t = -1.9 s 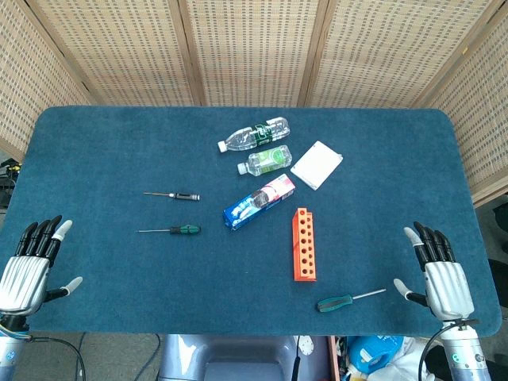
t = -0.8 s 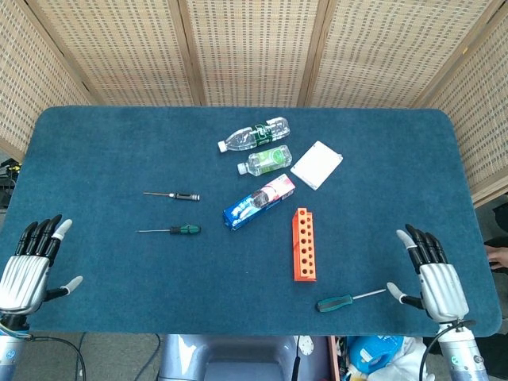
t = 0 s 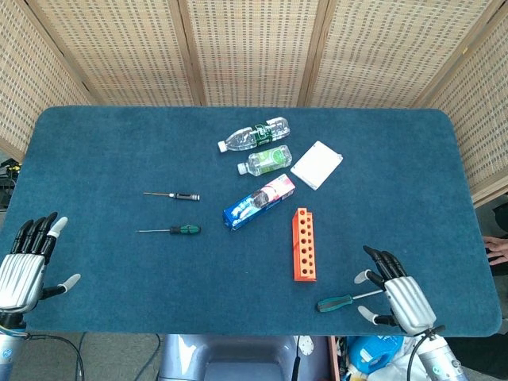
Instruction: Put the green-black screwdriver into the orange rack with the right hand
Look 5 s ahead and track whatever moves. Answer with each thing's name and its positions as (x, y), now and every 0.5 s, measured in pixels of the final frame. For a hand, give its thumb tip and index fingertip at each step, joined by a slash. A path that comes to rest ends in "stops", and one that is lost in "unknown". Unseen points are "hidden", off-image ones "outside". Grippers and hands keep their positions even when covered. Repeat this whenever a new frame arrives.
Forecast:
green-black screwdriver: (348, 300) (348, 300) (348, 300) (348, 300) (348, 300) (348, 300) (348, 301) (348, 298) (346, 270) (348, 243) (345, 226)
right robot hand: (359, 308)/(356, 281) (344, 315)/(340, 291) (334, 320)/(329, 297) (330, 315)/(325, 293) (329, 317)/(325, 294) (328, 317)/(325, 296) (330, 315)/(328, 297) (331, 308)/(332, 292) (338, 279)/(342, 262) (343, 251)/(351, 234) (338, 234)/(348, 218)
human hand: (483, 238)/(484, 245) (484, 242)/(486, 250) (499, 241)/(497, 248) outside outside outside outside outside outside outside outside

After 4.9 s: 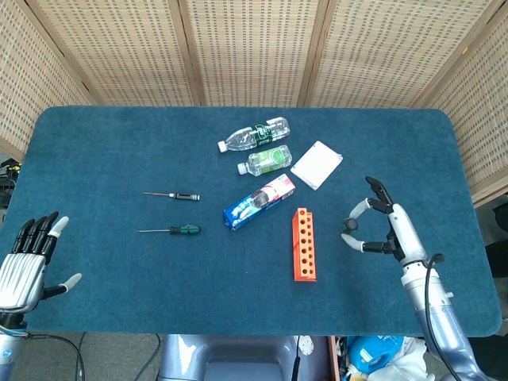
green-black screwdriver: (348, 226) (329, 226) (310, 232) (308, 232) (306, 232) (305, 231) (305, 229) (307, 226) (309, 226) (310, 225) (308, 232)
right robot hand: (342, 234)/(352, 218) (324, 234)/(333, 217) (306, 239)/(315, 221) (304, 239)/(313, 221) (302, 238)/(311, 221) (301, 237)/(310, 220) (301, 234)/(310, 218) (303, 232)/(311, 215) (305, 232)/(313, 215) (306, 231)/(315, 215) (304, 238)/(313, 221)

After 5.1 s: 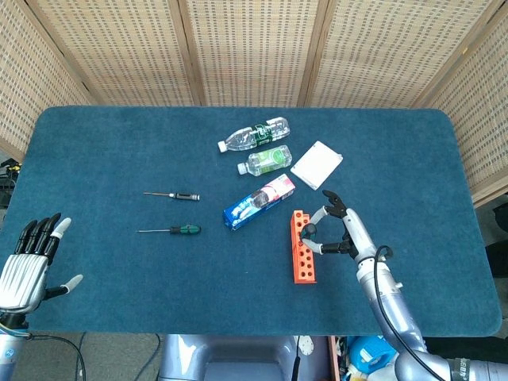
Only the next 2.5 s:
green-black screwdriver: (307, 233) (302, 242) (298, 247) (303, 252) stops
orange rack: (302, 247) (300, 253) (300, 257) stops
right robot hand: (303, 240)/(312, 223) (298, 249)/(306, 232) (295, 253)/(301, 234) (294, 255)/(297, 228) (302, 249)/(304, 220) (347, 245)/(351, 206)

